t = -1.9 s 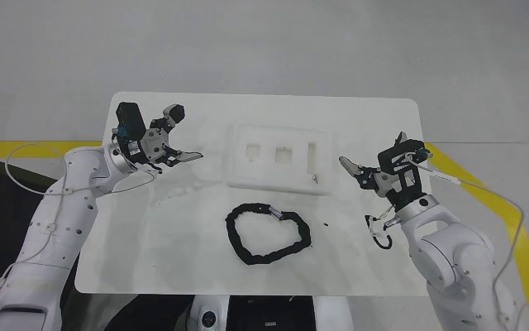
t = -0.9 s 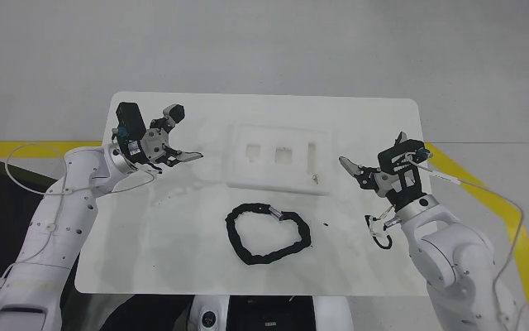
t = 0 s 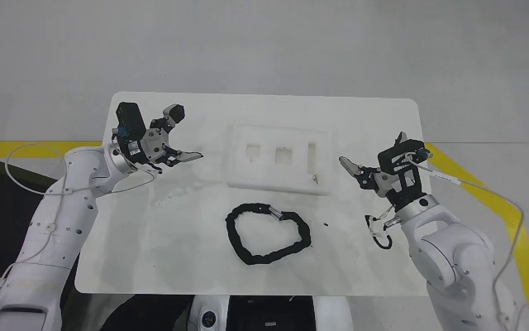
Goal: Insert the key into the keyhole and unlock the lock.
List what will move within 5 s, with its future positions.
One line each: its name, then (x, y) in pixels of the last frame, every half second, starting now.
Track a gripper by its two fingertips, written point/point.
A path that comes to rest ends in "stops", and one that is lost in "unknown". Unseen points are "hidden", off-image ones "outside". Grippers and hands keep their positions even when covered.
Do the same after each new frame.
robot's right gripper: (336, 161)/(393, 135) (336, 161)/(393, 135) (336, 161)/(393, 135) (336, 161)/(393, 135) (336, 161)/(393, 135) (336, 161)/(393, 135) (318, 180)/(369, 153) (293, 201)/(338, 173) (281, 201)/(321, 176) (282, 193)/(321, 171) (291, 185)/(320, 172)

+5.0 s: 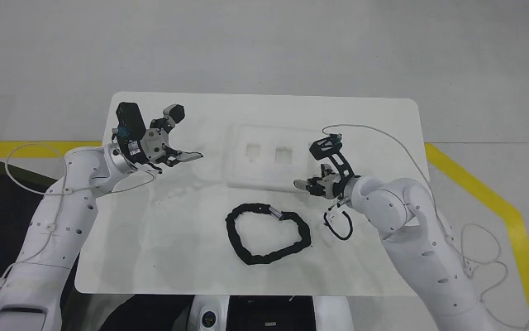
small metal key: (316, 179) (316, 179) (316, 179) hidden hidden hidden hidden (318, 182) (341, 180) stops
white foam tray: (279, 159) (279, 159) (279, 159) (284, 158) (288, 158) stops
robot's left gripper: (181, 105)/(202, 156) (181, 105)/(202, 156) (181, 105)/(202, 156) (181, 105)/(202, 156) (181, 105)/(202, 156) (181, 105)/(202, 156) (181, 105)/(202, 156) (181, 105)/(202, 156) (181, 105)/(202, 156) (181, 105)/(202, 156) (193, 115)/(211, 166)
robot's right gripper: (291, 185)/(320, 172) (303, 180)/(316, 175) (311, 177)/(314, 176) (314, 175)/(315, 175) (322, 172)/(323, 171) (327, 172)/(328, 171) (328, 173)/(329, 173) (318, 180)/(319, 179) (349, 176)/(349, 176) stops

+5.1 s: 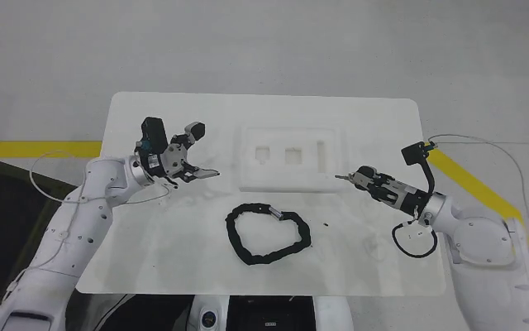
small metal key: (344, 177) (344, 177) (344, 177) (344, 177) (344, 177) (344, 177) (344, 177) (344, 177) (344, 177) (341, 180) (335, 187)
robot's left gripper: (202, 123)/(218, 174) (248, 161)/(250, 212) (271, 184)/(260, 237) (274, 187)/(259, 237) (276, 192)/(258, 242) (281, 195)/(259, 244) (282, 196)/(260, 243) (283, 199)/(266, 236) (282, 203)/(270, 229) (279, 214)/(278, 215) (286, 214)/(285, 216)

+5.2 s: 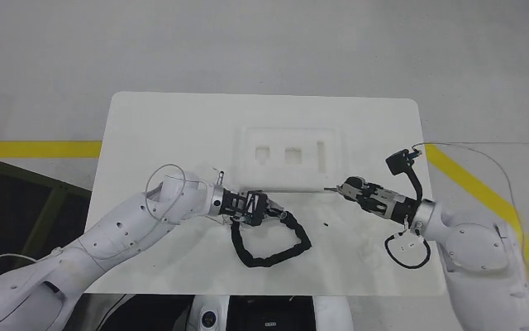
small metal key: (333, 189) (317, 199) (301, 209) (295, 213) (288, 209) (286, 203) (285, 202) (285, 202) (285, 202) (285, 203) (279, 202)
robot's left gripper: (283, 211)/(282, 213) (271, 201)/(271, 203) (276, 200)/(276, 202) stops
robot's right gripper: (340, 185)/(340, 185) (322, 206)/(323, 206) (303, 209)/(304, 209) (301, 210)/(302, 209) (291, 206)/(291, 206) (293, 200)/(293, 200) (292, 199)/(293, 199) (293, 199)/(293, 199) (294, 200)/(295, 200) (292, 201)/(293, 200) (281, 201)/(282, 201)

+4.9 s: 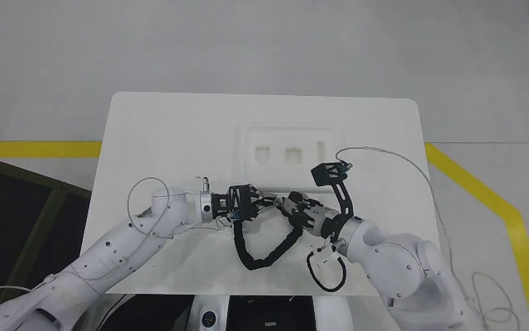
small metal key: (279, 202) (279, 200) (277, 200) (279, 202) (277, 205) (277, 208) (278, 208) (279, 214) (277, 216) stops
black chain lock: (267, 232) (267, 232) (267, 232) (267, 232) (262, 235) (259, 239) (260, 239) (259, 243) stops
robot's left gripper: (277, 198)/(278, 199) (277, 197)/(278, 199) (277, 198)/(278, 199) (277, 197)/(278, 199) (271, 200)/(271, 202) (267, 209)/(267, 211) (267, 210)/(266, 212) (268, 216)/(268, 218) (266, 219)/(266, 221) stops
robot's right gripper: (283, 201)/(283, 201) (282, 197)/(282, 197) (277, 195)/(278, 195) (267, 201)/(298, 194) (270, 228)/(303, 195) (276, 234)/(306, 185) (276, 235)/(305, 181) (279, 246)/(297, 185) (278, 240)/(291, 190) (273, 226)/(278, 203) (270, 219)/(270, 217)

